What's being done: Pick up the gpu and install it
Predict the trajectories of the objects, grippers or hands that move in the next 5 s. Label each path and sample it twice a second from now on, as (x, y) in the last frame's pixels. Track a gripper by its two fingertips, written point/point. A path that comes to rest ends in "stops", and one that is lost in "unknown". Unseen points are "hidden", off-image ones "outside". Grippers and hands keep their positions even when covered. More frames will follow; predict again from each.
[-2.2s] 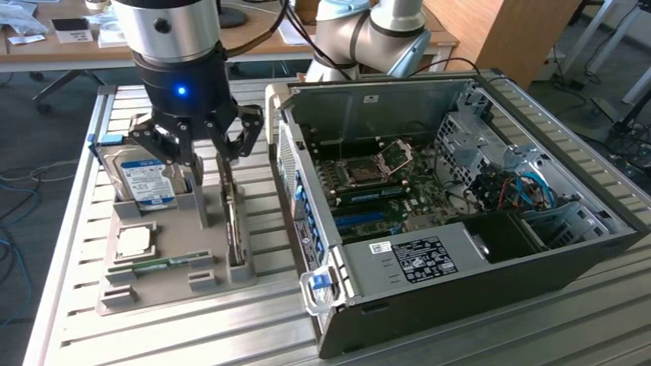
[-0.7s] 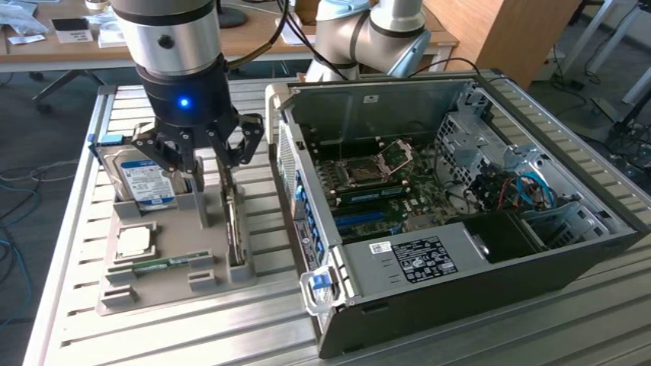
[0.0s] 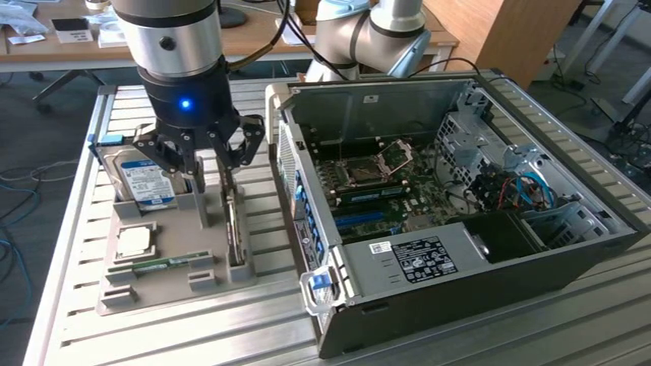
gripper: (231, 186)/(204, 189) (233, 187)/(206, 190) (233, 187)/(206, 190) (233, 187)/(206, 190) (233, 189)/(207, 193) (233, 191)/(207, 194) (234, 193)/(208, 196) (234, 193)/(208, 196) (234, 197)/(209, 200) (238, 199)/(212, 202) (239, 201)/(214, 204)

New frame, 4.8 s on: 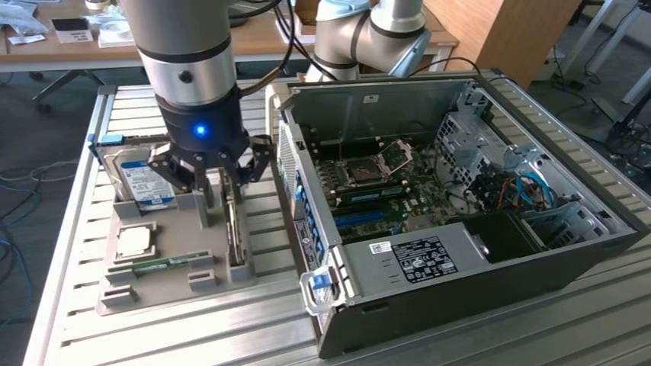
gripper: (239, 200)/(213, 203) (239, 202)/(214, 206) (239, 204)/(215, 207) (239, 206)/(215, 209) (240, 208)/(216, 211) (240, 211)/(216, 214) (240, 213)/(216, 216) (241, 215)/(218, 218) stops

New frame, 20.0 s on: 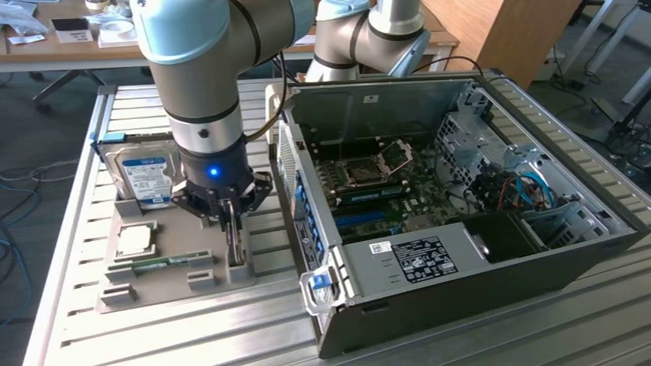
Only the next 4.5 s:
slim graphics card: (232, 221) (232, 221) (232, 221) (232, 221) (231, 218) (231, 215) (229, 207) (228, 200) (226, 192) (225, 185)
gripper: (239, 226)/(227, 227) (239, 226)/(227, 227) (239, 226)/(227, 227) (239, 226)/(227, 227) (238, 223)/(227, 225) (238, 219)/(226, 221) (237, 215)/(225, 216) (236, 208)/(224, 210) (235, 198)/(222, 200) (234, 189)/(221, 191)

